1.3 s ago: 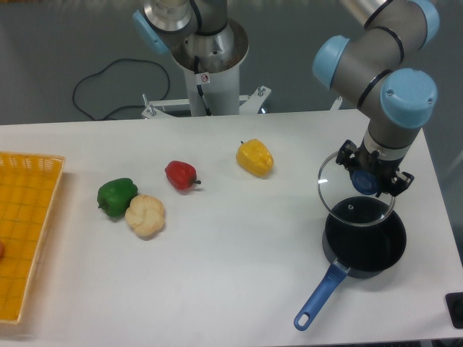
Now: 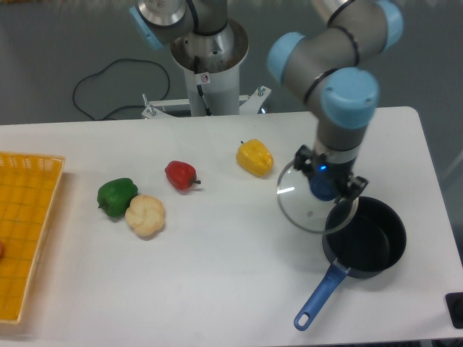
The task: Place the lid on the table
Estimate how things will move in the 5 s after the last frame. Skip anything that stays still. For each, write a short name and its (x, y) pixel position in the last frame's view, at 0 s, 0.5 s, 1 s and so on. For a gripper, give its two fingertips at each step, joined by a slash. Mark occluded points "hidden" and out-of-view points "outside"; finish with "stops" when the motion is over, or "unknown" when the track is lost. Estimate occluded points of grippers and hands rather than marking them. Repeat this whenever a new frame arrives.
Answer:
glass lid with blue knob: (318, 196) (284, 217) (256, 227) (236, 231) (223, 236) (218, 240) (215, 245) stops
gripper: (337, 197)/(313, 182) (304, 220)/(279, 208) (272, 226)/(249, 214) (252, 235)/(230, 224) (236, 239)/(216, 228) (233, 243)/(212, 233) (229, 248)/(209, 238) (229, 248)/(208, 238) (230, 249)/(207, 238) (233, 249)/(202, 235) (239, 242)/(207, 227)

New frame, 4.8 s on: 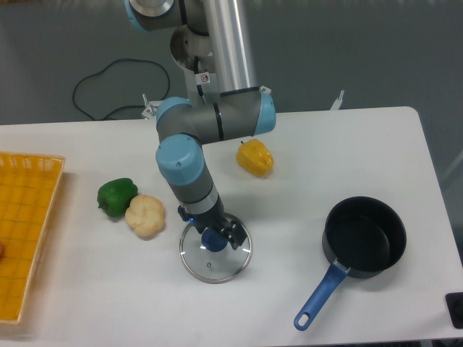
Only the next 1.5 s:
gripper: (234, 247)/(203, 232) (248, 229)/(215, 213) (297, 204)/(260, 184) (350, 175)/(313, 153)

